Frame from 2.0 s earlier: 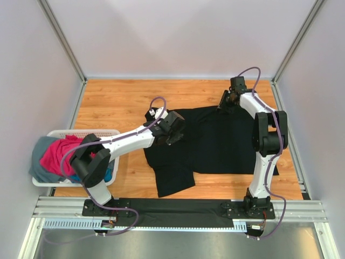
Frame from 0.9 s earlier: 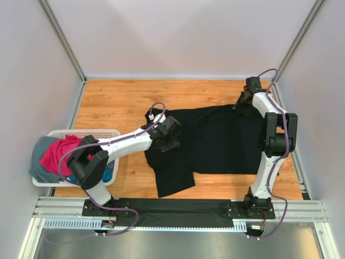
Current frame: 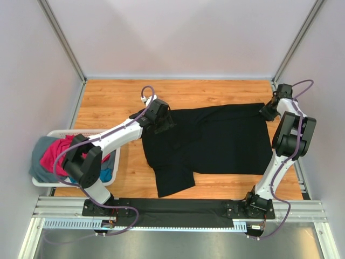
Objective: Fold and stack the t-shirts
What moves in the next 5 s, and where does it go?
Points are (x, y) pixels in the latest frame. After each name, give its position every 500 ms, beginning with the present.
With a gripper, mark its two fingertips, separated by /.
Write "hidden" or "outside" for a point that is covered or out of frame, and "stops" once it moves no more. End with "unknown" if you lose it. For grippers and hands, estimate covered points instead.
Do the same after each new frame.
robot's right gripper: (261, 116)/(263, 119) (260, 113)/(263, 116) (260, 113)/(262, 117) (263, 108)/(265, 112) (263, 111)/(265, 116) (266, 111)/(269, 114) (267, 113)/(270, 117) (268, 115)/(271, 119) (269, 117)/(273, 121) (272, 116)/(275, 119) (269, 119)/(271, 121)

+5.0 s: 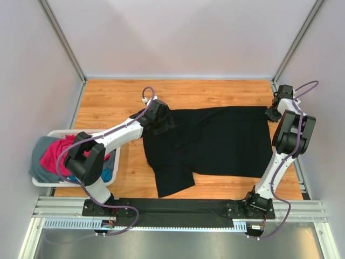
robot's left gripper: (164, 130)/(175, 125) (163, 128)/(175, 124) (162, 131)/(174, 127) (160, 138)/(170, 134) (166, 142)/(173, 138) (172, 141)/(172, 141) (168, 131)/(168, 131) (163, 134)/(163, 134) (162, 137)/(163, 137) (156, 108)/(165, 104) (160, 116)/(162, 115)
robot's right gripper: (270, 119)/(271, 121) (271, 120)/(271, 120) (275, 115)/(275, 115) (274, 120)/(274, 120) (274, 120)/(274, 120) (276, 120)/(276, 120) (276, 121)/(276, 121) (275, 122)/(275, 122) (272, 127)/(275, 129) (270, 116)/(275, 120) (254, 117)/(256, 119)

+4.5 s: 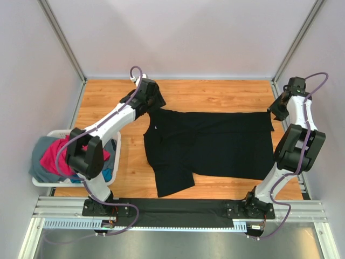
black t-shirt: (208, 147) (207, 146) (205, 144) (201, 136) (199, 132) stops
robot's left gripper: (156, 107)/(165, 103) (160, 116)/(162, 115) (152, 114)/(153, 113) (147, 105)/(148, 104) (142, 100)/(149, 96) (144, 120)/(152, 115) (145, 128)/(153, 124) (145, 129)/(153, 124) (147, 129)/(155, 125) (153, 128)/(160, 123) (162, 131)/(167, 128)
robot's right gripper: (269, 114)/(274, 119) (253, 118)/(255, 120) (252, 120)/(254, 121) (249, 107)/(251, 109) (246, 93)/(251, 97) (194, 117)/(201, 121) (185, 125)/(191, 128) (186, 125)/(186, 125) (187, 120)/(187, 120) (192, 123)/(192, 123) (192, 127)/(192, 127)

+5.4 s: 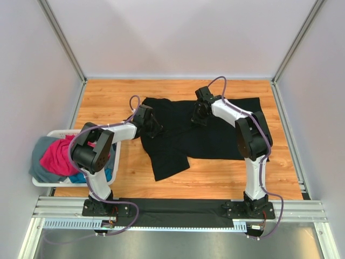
robot's left gripper: (165, 131)/(165, 131) (163, 132)/(167, 128) (141, 139)/(152, 131) (146, 176)/(156, 169) (153, 181)/(158, 177) (157, 177)/(157, 177) (152, 175)/(152, 175) (151, 172)/(151, 172) (149, 166)/(149, 166) (150, 158)/(150, 158) (148, 160)/(148, 160)
robot's right gripper: (193, 126)/(193, 126) (193, 125)/(197, 126) (214, 124)/(228, 131) (250, 153)/(260, 166) (252, 151)/(262, 164) (257, 153)/(266, 166) (260, 156)/(267, 167) (267, 152)/(271, 159) (270, 153)/(270, 153) (270, 151)/(275, 159) (267, 156)/(271, 161)

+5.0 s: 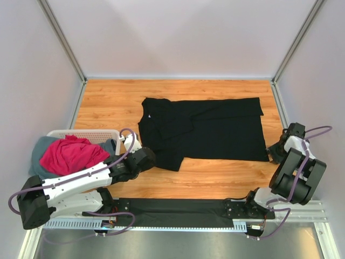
black t-shirt: (199, 131) (199, 131) (203, 125) (205, 120) (206, 118) (206, 118) stops
robot's left gripper: (148, 160)/(148, 160) (148, 161)/(148, 161) (147, 143)/(147, 143) (154, 121)/(154, 121) (157, 111)/(157, 111) (155, 111)/(155, 111) (155, 108)/(155, 108) (158, 103)/(158, 103) (162, 96)/(162, 96) (164, 97)/(164, 97) (159, 97)/(166, 98)
robot's right gripper: (267, 156)/(271, 161) (268, 158)/(269, 159) (270, 151)/(270, 151) (276, 130)/(276, 130) (271, 119)/(271, 119) (266, 112)/(266, 112) (265, 112)/(265, 112) (263, 112)/(263, 112) (262, 112)/(262, 112) (263, 111)/(263, 111) (261, 108)/(264, 112)

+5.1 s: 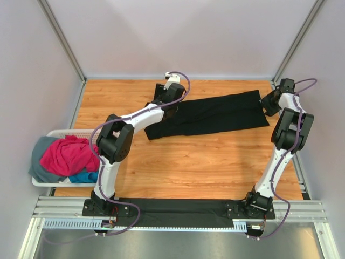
robot's left gripper: (156, 96)/(169, 97) (160, 108)/(176, 102) (169, 125)/(181, 114) (174, 121)/(184, 110) (175, 121)/(184, 111) (171, 124)/(181, 114) (172, 125)/(180, 116) (175, 118)/(182, 110) (183, 108)/(189, 100) (171, 103)/(181, 93) (170, 117)/(180, 109)
robot's right gripper: (259, 106)/(265, 113) (254, 89)/(263, 100) (243, 107)/(253, 117) (243, 105)/(253, 115) (243, 104)/(253, 115) (243, 106)/(252, 116) (243, 106)/(252, 116) (243, 106)/(253, 116) (243, 107)/(252, 117) stops

